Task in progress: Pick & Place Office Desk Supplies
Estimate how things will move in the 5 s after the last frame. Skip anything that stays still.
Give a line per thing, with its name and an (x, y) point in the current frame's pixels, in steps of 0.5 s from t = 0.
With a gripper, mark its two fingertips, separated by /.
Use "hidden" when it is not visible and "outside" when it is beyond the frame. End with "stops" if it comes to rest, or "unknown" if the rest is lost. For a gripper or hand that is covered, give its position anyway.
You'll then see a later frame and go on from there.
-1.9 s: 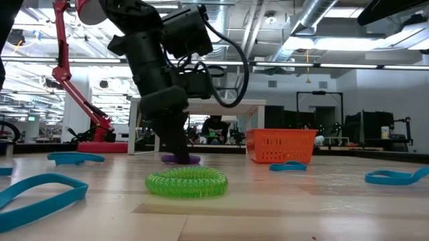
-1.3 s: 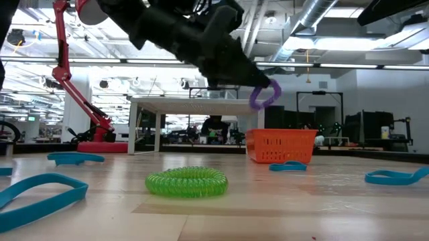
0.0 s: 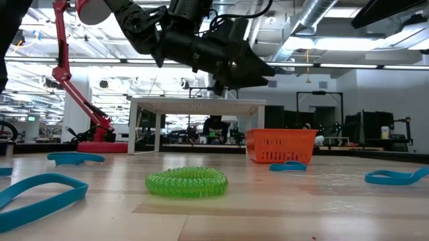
green spiral hair tie: (186, 182) (186, 182) (186, 182) (193, 176) (228, 147) (265, 114) (306, 74) (280, 97) (271, 105) (273, 119) (274, 133)
robot's left gripper: (269, 82)/(275, 74) (222, 86)/(221, 68) (125, 48)/(113, 9) (187, 167)/(179, 171) (208, 176)/(207, 180) (289, 89)/(289, 89) (303, 75)/(304, 75) (274, 99)/(275, 99) (274, 101)/(274, 101) (278, 95)/(282, 96) (270, 98)/(276, 98)
robot's right gripper: (365, 21)/(353, 28) (377, 19)/(363, 27) (377, 16)/(363, 25) (368, 21)/(356, 29) (375, 19)/(362, 27) (375, 19)/(362, 27) (375, 20)/(362, 28) (382, 20)/(367, 28) stops

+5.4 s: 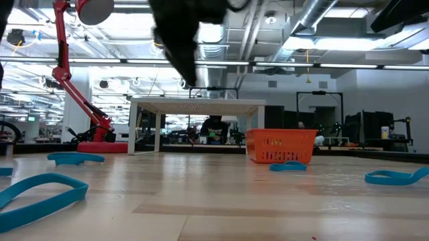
blue rubber band: (76, 157) (76, 157) (76, 157) (76, 157) (76, 157) (88, 155) (106, 142) (101, 109) (16, 30) hidden hidden
robot's left gripper: (193, 88)/(193, 85) (105, 106)/(104, 103) (87, 152)/(83, 152) (80, 149)/(71, 148) (88, 166)/(80, 168) (103, 159)/(103, 159) (114, 152)/(114, 152) (122, 99)/(122, 99) outside outside outside

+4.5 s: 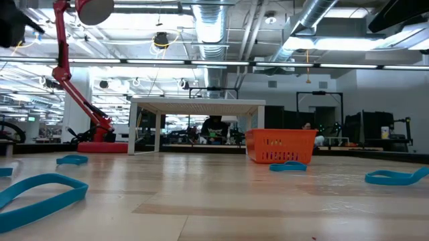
blue rubber band: (72, 160) (72, 160) (72, 160) (72, 160) (72, 160) (72, 160) (72, 160) (72, 160) (72, 160) (77, 154) (102, 125)
robot's left gripper: outside outside outside outside outside (125, 109)/(121, 101) (96, 145)/(89, 146) (81, 136)/(75, 133) (73, 150)/(64, 149) (70, 170)/(63, 172) (77, 164)/(77, 164)
robot's right gripper: (386, 23)/(372, 31) (384, 23)/(370, 32) (384, 23)/(370, 31) (384, 23)/(370, 31) (376, 26)/(364, 34) (376, 26)/(363, 34) (376, 26)/(363, 33) (379, 24)/(366, 32) stops

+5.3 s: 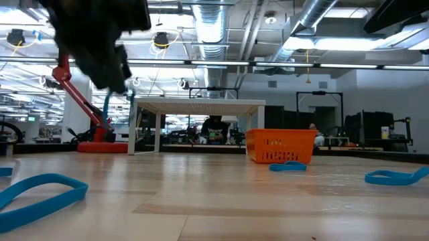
blue rubber band: (5, 172) (5, 172) (5, 172) (5, 172) (5, 172) (5, 172) (5, 172) (5, 172) (5, 172) (6, 171) (10, 67)
robot's left gripper: (123, 96)/(123, 96) outside outside outside outside (55, 10)/outside (16, 156)/(1, 143) outside outside outside (5, 86)/(5, 86)

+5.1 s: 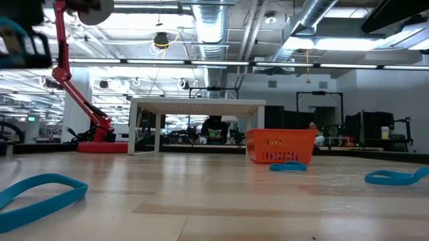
blue rubber band: (39, 200) (39, 200) (39, 200) (39, 200) (39, 200) (39, 200) (39, 200) (39, 200) (39, 200) (55, 191) (95, 121)
robot's left gripper: outside outside outside outside outside outside (127, 43)/(96, 26) (98, 128)/(57, 130) (101, 165)/(68, 176) (100, 184)/(87, 190) (124, 123)/(124, 123)
robot's right gripper: (376, 24)/(363, 32) (375, 24)/(363, 32) (376, 24)/(363, 32) (376, 24)/(363, 32) (376, 24)/(363, 32) (375, 24)/(363, 32) (376, 25)/(363, 33) (376, 32)/(364, 39) (366, 75)/(356, 76) stops

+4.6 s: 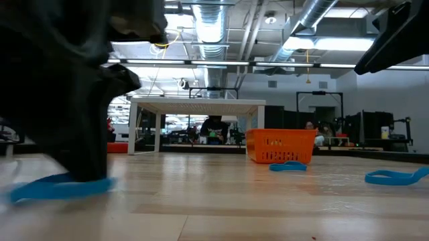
blue rubber band: (60, 187) (104, 104) hidden hidden hidden hidden hidden hidden hidden hidden hidden
robot's left gripper: (105, 185)/(103, 187) (109, 105)/(109, 105) outside outside outside outside outside outside (160, 64)/(155, 50) (210, 58)/(210, 48) (202, 48)/(202, 37)
robot's right gripper: (366, 72)/(355, 74) (367, 73)/(356, 75) (369, 73)/(358, 75) (369, 73)/(358, 75) (367, 72)/(356, 74) (367, 72)/(356, 74) (368, 72)/(356, 74) (368, 72)/(357, 75) (364, 87)/(356, 87) (400, 147)/(389, 144) (420, 157)/(400, 157)

